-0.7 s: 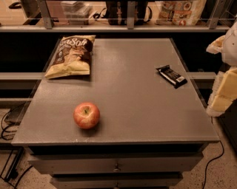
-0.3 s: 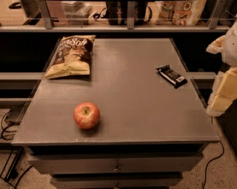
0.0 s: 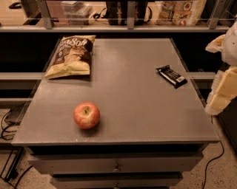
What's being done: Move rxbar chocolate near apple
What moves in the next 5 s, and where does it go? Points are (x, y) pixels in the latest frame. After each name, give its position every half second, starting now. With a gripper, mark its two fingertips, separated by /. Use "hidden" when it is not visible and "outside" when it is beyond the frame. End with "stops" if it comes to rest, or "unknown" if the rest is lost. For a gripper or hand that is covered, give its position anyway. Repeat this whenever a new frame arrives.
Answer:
black chocolate rxbar: (171, 76) (171, 76) (171, 76) (171, 76) (171, 76) (171, 76) (171, 76) (171, 76) (171, 77) (171, 77) (165, 70)
robot gripper with yellow fingers: (211, 111)/(208, 48) (205, 102)/(207, 45) (199, 99)/(204, 46) (188, 97)/(195, 49) (175, 92)/(185, 53) (167, 89)/(178, 56) (164, 90)/(174, 63) (163, 89)/(173, 67) (165, 84)/(172, 68) (166, 80)/(171, 70) (161, 74)/(164, 64)

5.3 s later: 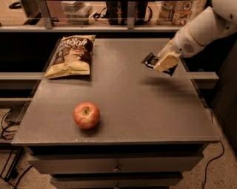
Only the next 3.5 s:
black chocolate rxbar: (160, 64) (151, 59) (139, 63) (126, 72) (118, 84) (112, 97) (111, 103) (111, 106)
robot gripper with yellow fingers: (157, 69)/(158, 58) (149, 65)/(149, 52) (138, 69)/(138, 55) (126, 78)/(124, 62) (118, 90)/(116, 73) (113, 103)/(110, 87) (113, 113)/(108, 90) (115, 122)/(108, 87)

